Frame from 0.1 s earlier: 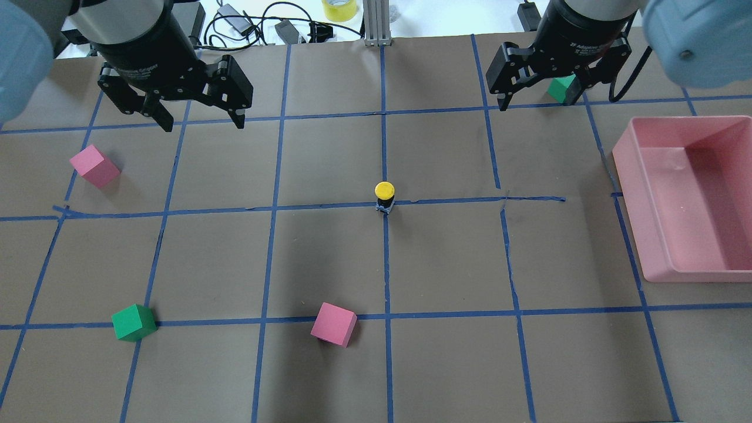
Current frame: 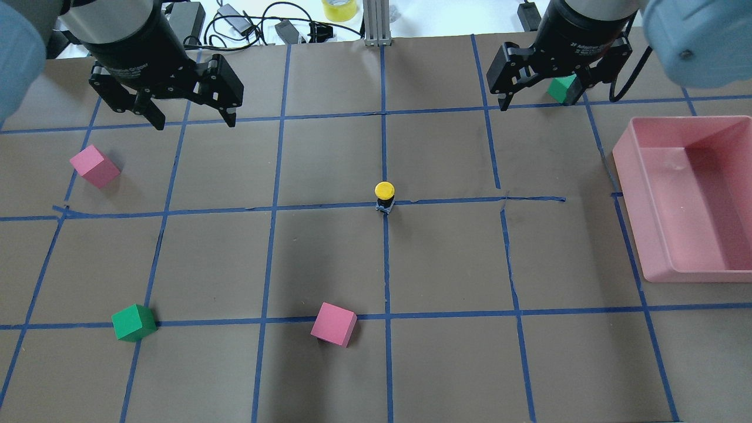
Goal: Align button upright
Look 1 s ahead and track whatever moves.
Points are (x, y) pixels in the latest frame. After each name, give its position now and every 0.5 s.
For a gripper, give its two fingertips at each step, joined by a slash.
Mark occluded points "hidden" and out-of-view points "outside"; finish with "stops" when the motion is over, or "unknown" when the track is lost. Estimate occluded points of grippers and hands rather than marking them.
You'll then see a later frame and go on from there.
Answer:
robot's left gripper: (167, 126)/(232, 122) (160, 135)/(224, 132) (160, 135)/(223, 136)

